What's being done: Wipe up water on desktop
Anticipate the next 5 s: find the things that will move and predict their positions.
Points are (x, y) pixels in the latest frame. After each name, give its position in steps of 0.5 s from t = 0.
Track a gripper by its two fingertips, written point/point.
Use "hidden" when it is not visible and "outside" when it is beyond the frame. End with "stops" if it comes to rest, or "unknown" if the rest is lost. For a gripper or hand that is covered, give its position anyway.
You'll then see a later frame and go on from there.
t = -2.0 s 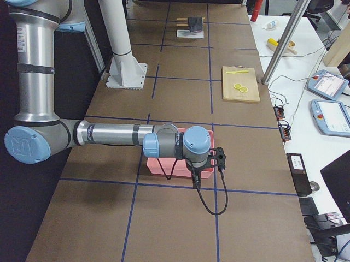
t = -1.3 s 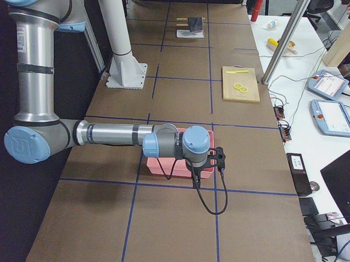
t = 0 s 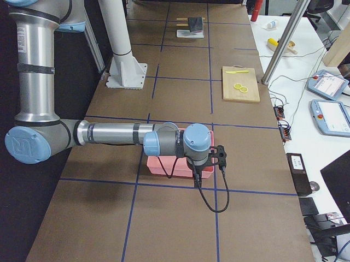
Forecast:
robot's left gripper: outside outside/(195, 3) (195, 7)/(195, 10) (194, 13)/(194, 16) (193, 16)/(193, 19) stops

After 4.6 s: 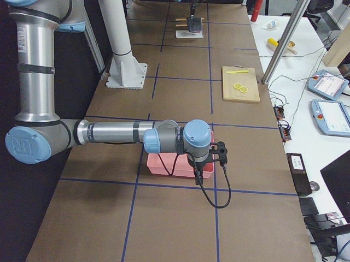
grey and pink cloth: (195, 25) (195, 25) (195, 25) (195, 24) (195, 24) (195, 24) (196, 23) (197, 19) (200, 13) (202, 8) (201, 14)
robot's left gripper: (191, 18)/(191, 19) (192, 18)/(192, 19) (192, 17)/(193, 17) (193, 17)/(193, 18) (193, 17)/(193, 18) (193, 17)/(193, 18) (193, 17)/(193, 17) (195, 13)/(195, 13) (196, 7)/(196, 7) outside (203, 6)/(203, 6)
robot's right gripper: (196, 160)/(198, 180) (196, 160)/(198, 180) (196, 160)/(198, 180) (196, 160)/(198, 180) (196, 160)/(198, 180) (196, 160)/(198, 180) (196, 160)/(198, 180) (199, 155)/(201, 174) (198, 153)/(201, 172) (198, 151)/(201, 170) (203, 140)/(207, 159)

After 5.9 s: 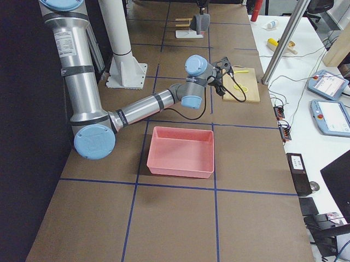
grey and pink cloth: (200, 23) (204, 30) (206, 36) (203, 41) (201, 46) (200, 49) stops
robot's left gripper: (201, 16)/(202, 16) (204, 22)/(204, 22) (208, 28)/(208, 28) (207, 35)/(207, 35) (202, 39)/(202, 39) (199, 41)/(199, 41) (197, 42)/(197, 42) (197, 42)/(197, 42) (197, 42)/(197, 42) (194, 42)/(200, 41) (194, 37)/(204, 37)
robot's right gripper: (217, 74)/(223, 88) (209, 53)/(217, 65) (199, 46)/(208, 57) (192, 48)/(201, 58) (189, 47)/(198, 56) (190, 47)/(198, 56) (190, 47)/(198, 55) (192, 49)/(196, 53) (193, 50)/(194, 51) stops

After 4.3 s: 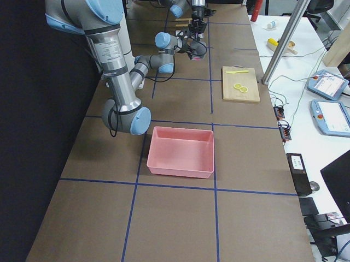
grey and pink cloth: (198, 50) (198, 50) (197, 56) (194, 75) (191, 93) (191, 103) (190, 108) (183, 105) (174, 99) (179, 102) (185, 106)
robot's left gripper: (195, 42)/(198, 42) (193, 39)/(202, 39) (198, 29)/(208, 29) (201, 16)/(210, 15) (199, 6)/(207, 4) outside stops
robot's right gripper: (193, 50)/(193, 51) (193, 50)/(193, 51) (192, 58)/(192, 59) (191, 72)/(191, 73) (187, 89)/(187, 90) (188, 99)/(189, 100) (186, 105)/(187, 105) (178, 101)/(178, 101) (170, 95)/(171, 95) (166, 93)/(166, 93) (178, 100)/(178, 100)

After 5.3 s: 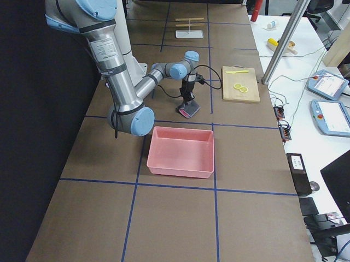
grey and pink cloth: (189, 109) (195, 109) (188, 103) (179, 97) (179, 89) (192, 85) (204, 95) (201, 117) (192, 131) (182, 146) (177, 153)
robot's right gripper: (186, 106)/(187, 106) (192, 106)/(192, 106) (185, 101)/(186, 102) (175, 92)/(175, 92) (174, 84)/(174, 84) (189, 79)/(190, 80) (203, 87)/(203, 88) (196, 120)/(196, 121) (179, 141)/(179, 142) (177, 137)/(178, 144) (180, 132)/(183, 146)

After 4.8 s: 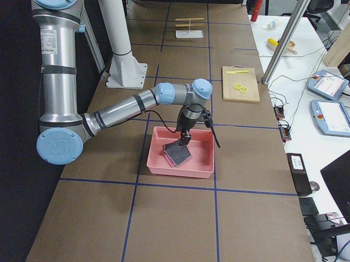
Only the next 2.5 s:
robot's right gripper: (177, 133)/(180, 145) (184, 137)/(188, 152) (191, 158)/(195, 176) (191, 170)/(193, 190) (191, 172)/(192, 191) (194, 170)/(195, 190)

